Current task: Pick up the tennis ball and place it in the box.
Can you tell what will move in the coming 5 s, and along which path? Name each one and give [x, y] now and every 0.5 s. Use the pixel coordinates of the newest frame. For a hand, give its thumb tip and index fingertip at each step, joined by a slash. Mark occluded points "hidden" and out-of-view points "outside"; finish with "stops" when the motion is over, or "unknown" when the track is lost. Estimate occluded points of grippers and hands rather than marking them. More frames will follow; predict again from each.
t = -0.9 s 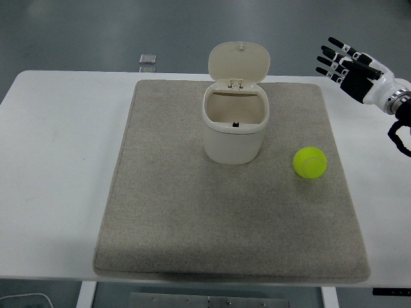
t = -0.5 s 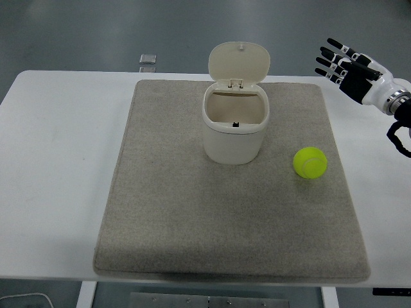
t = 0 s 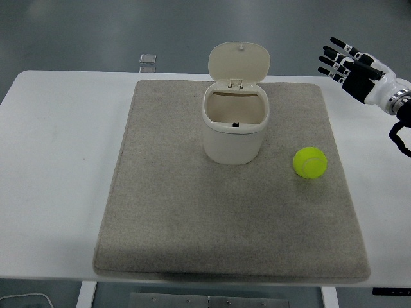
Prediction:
yellow tennis ball: [310, 162] [310, 162] [310, 162] [310, 162] [310, 162] [310, 162] [310, 162] [310, 162] [312, 164] [312, 157] [306, 135]
black and white robot hand: [345, 64]/[331, 39] [353, 61]/[341, 35] [361, 76]/[342, 42] [340, 94]/[327, 53] [329, 130]/[310, 85] [323, 162]/[299, 118] [319, 178]/[296, 136] [315, 181]/[293, 143] [313, 182]/[292, 152] [310, 174]/[292, 147] [304, 153]/[286, 125]

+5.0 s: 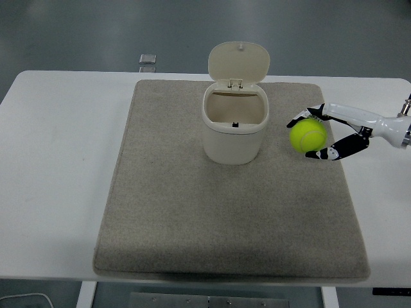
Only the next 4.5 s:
yellow tennis ball: [308, 136] [271, 104] [250, 99] [247, 97] [243, 125] [235, 125] stops
black and white robot hand: [306, 155]/[288, 126] [271, 125]/[249, 92] [247, 119]/[229, 87] [244, 116]/[227, 84] [246, 121]/[227, 76] [274, 111]/[255, 65] [299, 97]/[289, 60] [318, 86]/[314, 59] [334, 90]/[316, 62] [333, 89]/[315, 60]

